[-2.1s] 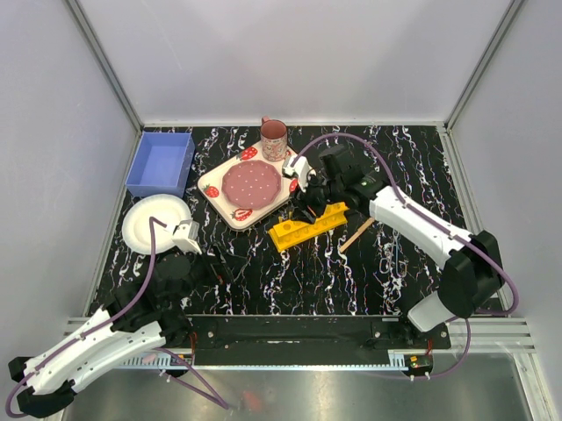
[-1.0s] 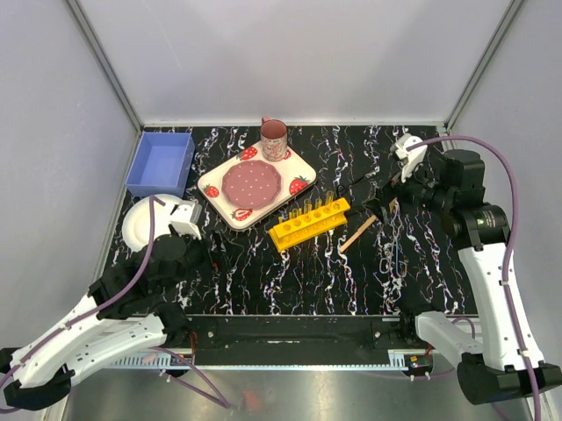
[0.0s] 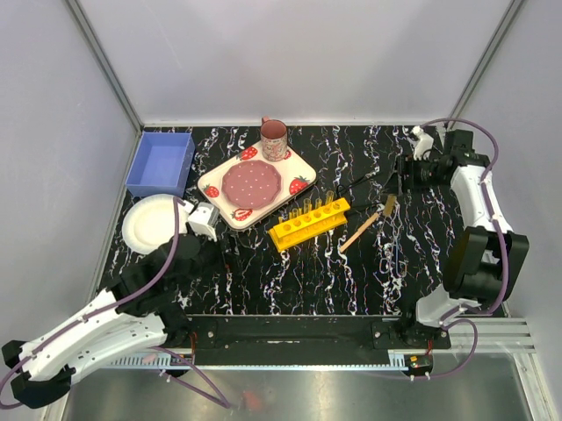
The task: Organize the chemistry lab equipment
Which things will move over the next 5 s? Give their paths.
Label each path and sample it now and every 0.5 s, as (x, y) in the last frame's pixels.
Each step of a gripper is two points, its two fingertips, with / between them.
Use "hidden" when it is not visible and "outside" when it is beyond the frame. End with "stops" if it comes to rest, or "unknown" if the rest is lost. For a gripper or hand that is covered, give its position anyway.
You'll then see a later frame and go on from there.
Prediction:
black wire tripod stand: (356, 193) (356, 193) (356, 193) (356, 192) (356, 188) (365, 171) (359, 173) (339, 192) (332, 196) (321, 196) (282, 184)
robot's left gripper: (227, 242)/(254, 250) (236, 246)/(262, 248) (239, 248)/(264, 248) (236, 250)/(261, 250) (235, 250)/(259, 251) (232, 246)/(258, 250) (262, 221)/(279, 252) (315, 204)/(322, 244) (332, 210)/(336, 236) (331, 217)/(331, 217) (283, 203)/(283, 203)
robot's right gripper: (381, 192)/(396, 191) (362, 195)/(373, 191) (350, 196)/(358, 193) (347, 199)/(351, 196) (353, 194)/(354, 194) (369, 174)/(369, 173) (372, 177)/(373, 176) (357, 206)/(357, 206) (350, 215)/(350, 215) (348, 222)/(348, 220) (350, 226)/(350, 189)

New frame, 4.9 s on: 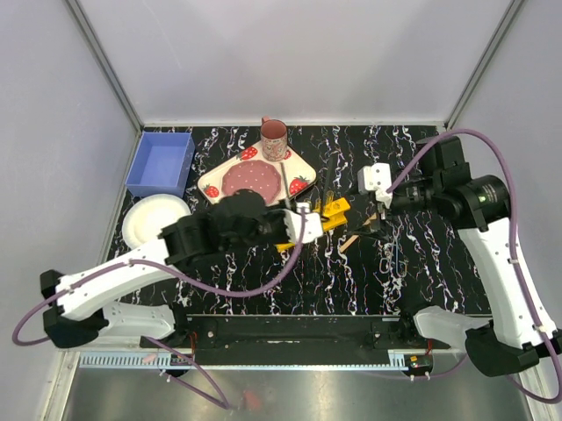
black wire tripod stand: (309, 196) (198, 148) (174, 134) (166, 138) (160, 143) (162, 149) (164, 155) (164, 157) stops
robot's left gripper: (303, 215)/(303, 215) (209, 167)/(209, 167) (187, 142)/(187, 142) (178, 148)/(178, 148) (171, 148)/(171, 148) (171, 154)/(171, 154) (171, 159)/(171, 159) (171, 165)/(172, 165) (162, 157)/(174, 160) (148, 172)/(181, 172) (178, 209)/(205, 206)
robot's right gripper: (348, 230)/(346, 194) (367, 205)/(380, 179) (374, 208)/(388, 191) (372, 208)/(385, 192) (372, 210)/(384, 194) (372, 211)/(384, 196) (372, 213)/(383, 196) (373, 212)/(384, 196) (374, 213)/(386, 195) (379, 208)/(396, 192) (392, 207)/(415, 199)

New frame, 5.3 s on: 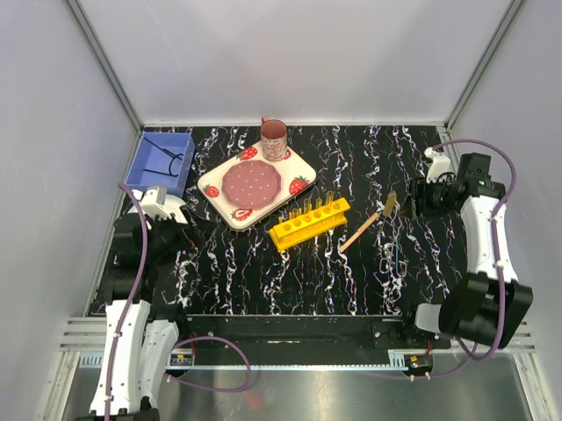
tan bristle test tube brush: (385, 218) (385, 218) (385, 218) (388, 213) (391, 207) (394, 198) (381, 199) (375, 206) (372, 208) (368, 210) (279, 181)
robot's left gripper: (192, 226)/(216, 223) (200, 231)/(222, 230) (200, 231)/(222, 232) (200, 232)/(222, 232) (201, 231)/(222, 232) (221, 242)/(234, 239) (265, 227)/(275, 230) (345, 201)/(367, 206) (364, 189)/(381, 193) (382, 194)/(382, 194) (312, 170)/(312, 170)
robot's right gripper: (400, 214)/(415, 212) (388, 228)/(394, 229) (383, 223)/(389, 224) (383, 220)/(388, 221) (385, 220)/(385, 220) (397, 205)/(397, 205) (378, 202)/(378, 202) (372, 213)/(372, 213) (372, 213)/(372, 213) (371, 214)/(371, 214) (369, 225)/(376, 206)

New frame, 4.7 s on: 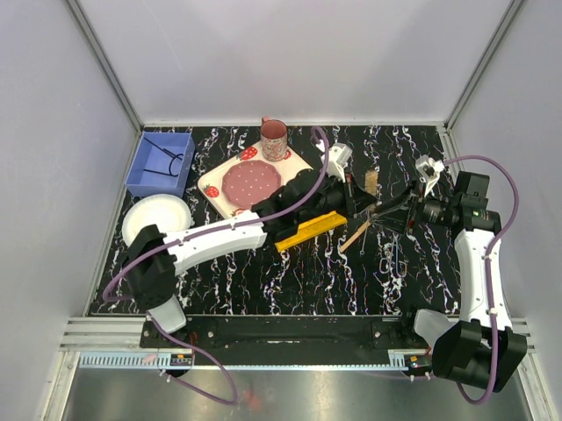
tan bristle test tube brush: (367, 210) (231, 165) hidden hidden hidden (149, 154) (156, 161) (161, 165) stops
robot's left gripper: (376, 197)/(376, 197) (239, 152)/(239, 152) (162, 155)/(162, 155) (143, 143)/(143, 143) (141, 137)/(141, 137) (141, 150)/(147, 146) (140, 151)/(152, 142) (140, 168)/(161, 150) (186, 212)/(203, 202) (194, 226)/(213, 221) (196, 226)/(215, 221)
robot's right gripper: (370, 218)/(373, 210) (369, 225)/(377, 205) (369, 224)/(378, 205) (369, 227)/(378, 208) (369, 229)/(377, 211) (369, 229)/(377, 212) (370, 229)/(378, 211) (374, 223)/(387, 207) (393, 235)/(396, 206) (383, 240)/(375, 215) (378, 242)/(368, 221)

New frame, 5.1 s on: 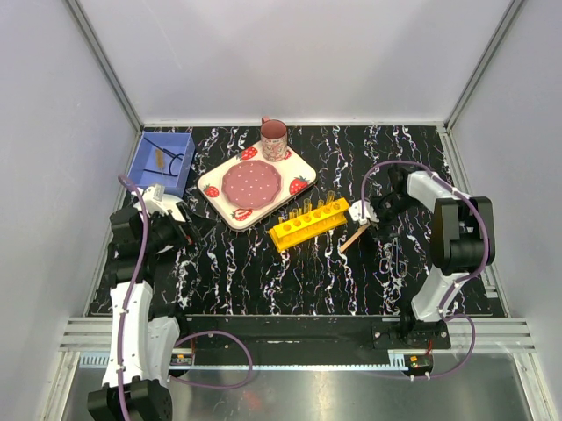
wooden test tube clamp: (359, 232) (359, 233) (357, 237) (356, 245) (351, 257) (343, 269) (341, 271) (339, 273) (296, 240) (207, 179) (158, 157)
robot's left gripper: (196, 225)/(215, 221) (198, 225)/(217, 221) (200, 225)/(219, 222) (203, 226)/(221, 224) (227, 237)/(240, 237) (288, 274)/(302, 274) (335, 277)/(350, 277) (338, 283)/(338, 283) (310, 273)/(310, 273) (188, 192)/(188, 192) (158, 166)/(158, 166)
robot's right gripper: (376, 240)/(365, 219) (375, 237)/(366, 219) (374, 237)/(370, 228) (373, 241)/(372, 238) (372, 247)/(370, 245) (358, 260)/(356, 257) (357, 262)/(355, 258) (358, 265)/(356, 261) (358, 273)/(350, 242) (361, 236)/(373, 213) (362, 237)/(376, 214)

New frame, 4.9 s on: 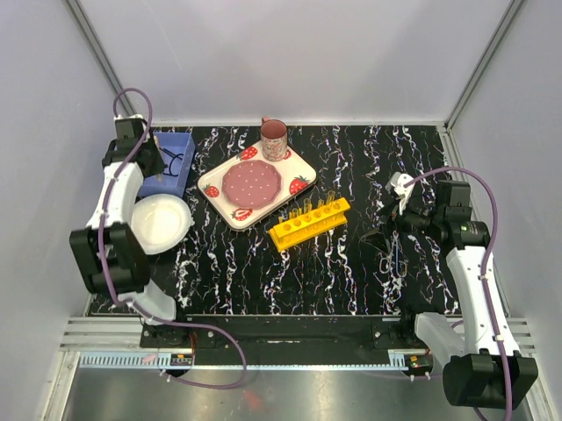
wooden test tube clamp: (158, 158) (160, 154) (162, 150) (149, 150) (135, 147) (141, 156) (148, 166) stops
robot's left gripper: (159, 169)/(159, 169) (159, 161)/(159, 160) (151, 166)/(160, 161) (156, 159)/(156, 159) (139, 158)/(139, 158) (150, 172)/(155, 168) (149, 164)/(159, 156) (140, 182)/(165, 168) (186, 210)/(210, 209) (193, 220)/(217, 225) (194, 220)/(218, 225)
robot's right gripper: (362, 237)/(376, 214) (362, 237)/(376, 215) (365, 235)/(380, 213) (368, 233)/(383, 212) (368, 234)/(383, 212) (368, 233)/(384, 212) (369, 233)/(385, 212) (382, 218)/(405, 213) (391, 212)/(406, 212) (393, 207)/(404, 207) (393, 207)/(402, 207)

